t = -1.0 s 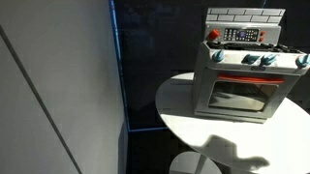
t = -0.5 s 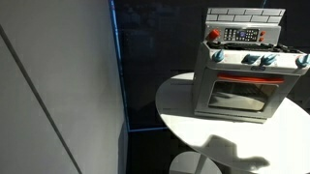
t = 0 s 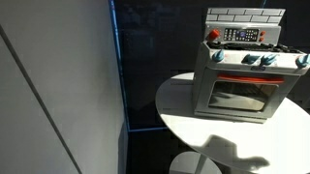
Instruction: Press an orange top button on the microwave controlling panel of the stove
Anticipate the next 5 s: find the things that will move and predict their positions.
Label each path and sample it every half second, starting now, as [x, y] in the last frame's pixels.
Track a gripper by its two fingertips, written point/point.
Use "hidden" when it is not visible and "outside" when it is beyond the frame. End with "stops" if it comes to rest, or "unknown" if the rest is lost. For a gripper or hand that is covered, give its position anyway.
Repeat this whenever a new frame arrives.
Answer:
black robot gripper: outside outside outside outside outside [303, 37]/[308, 38] [300, 36]/[308, 37] [296, 34]/[308, 37] [288, 34]/[308, 37] [281, 32]/[305, 35] [275, 32]/[300, 35]

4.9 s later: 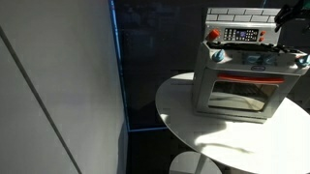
black robot gripper: [276, 32]/[301, 35] [271, 32]/[296, 35] [267, 34]/[293, 36] [266, 34]/[291, 36] [265, 34]/[290, 36] [264, 35]/[289, 36] [265, 33]/[290, 35] [267, 32]/[292, 34] [274, 29]/[299, 32] [298, 24]/[308, 26] outside

